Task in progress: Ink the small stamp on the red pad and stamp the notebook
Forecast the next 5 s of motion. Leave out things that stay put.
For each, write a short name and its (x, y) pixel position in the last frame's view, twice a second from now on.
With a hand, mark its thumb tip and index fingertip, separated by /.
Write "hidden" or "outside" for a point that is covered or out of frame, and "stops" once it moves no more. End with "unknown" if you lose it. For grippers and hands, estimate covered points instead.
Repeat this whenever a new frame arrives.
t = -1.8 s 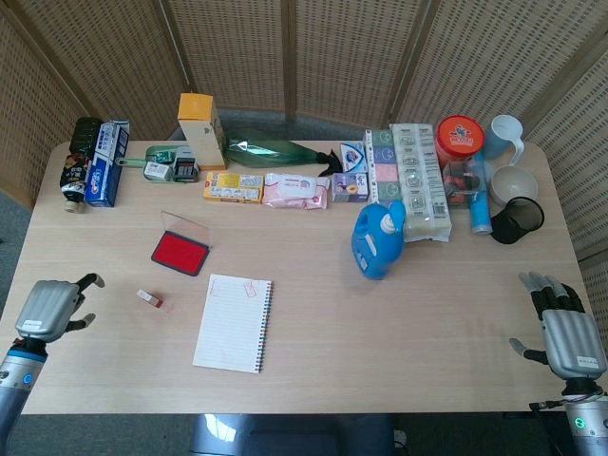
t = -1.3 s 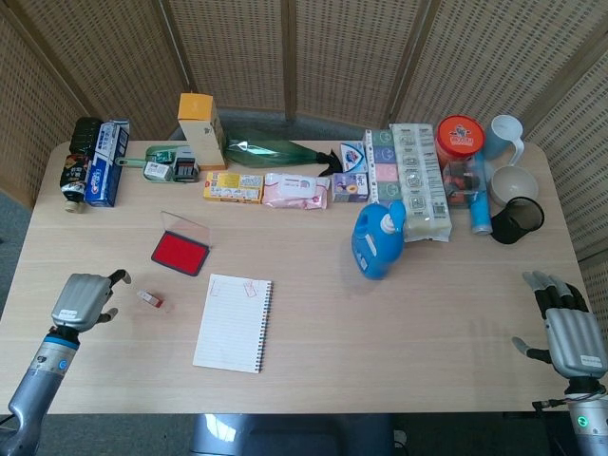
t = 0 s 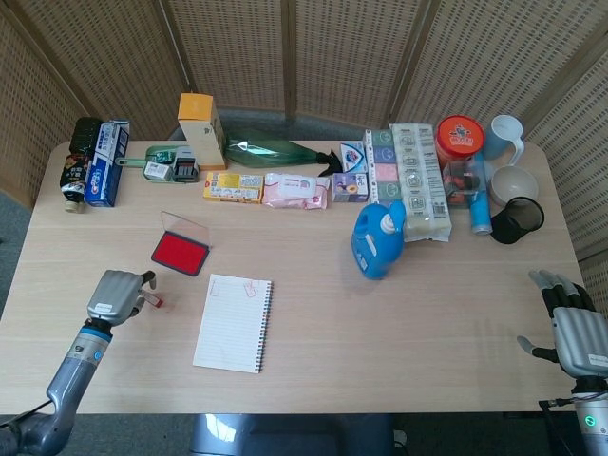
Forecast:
small stamp with red face: (149, 298) (150, 298) (152, 297) (153, 294) (155, 271) (167, 259) (173, 257) (174, 257) (179, 260) (191, 270) (212, 289)
left hand: (143, 299)/(153, 286) (146, 297)/(152, 289) (146, 298)/(151, 290) (146, 296)/(152, 287) (149, 274)/(155, 264) (161, 261)/(170, 252) (168, 259)/(177, 250) (168, 259)/(178, 251) (173, 262)/(182, 253) (186, 271)/(195, 262) (206, 290)/(217, 284)

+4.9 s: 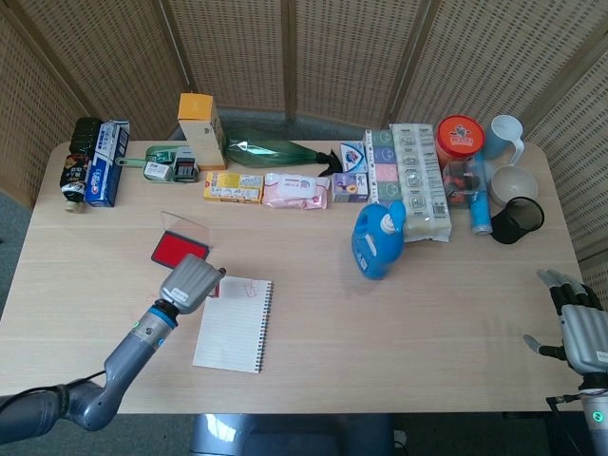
small stamp with red face: (212, 289) (215, 290) (219, 290) (221, 290) (221, 290) (219, 287) (207, 277) (179, 283) (149, 301) (154, 301) (155, 300)
left hand: (206, 290)/(217, 283) (209, 291)/(220, 284) (213, 291)/(224, 283) (215, 291)/(227, 284) (217, 291)/(228, 284) (215, 288)/(226, 280) (201, 279)/(213, 270) (173, 284)/(183, 276) (143, 302)/(152, 294) (147, 303)/(155, 294) (145, 300)/(155, 289)

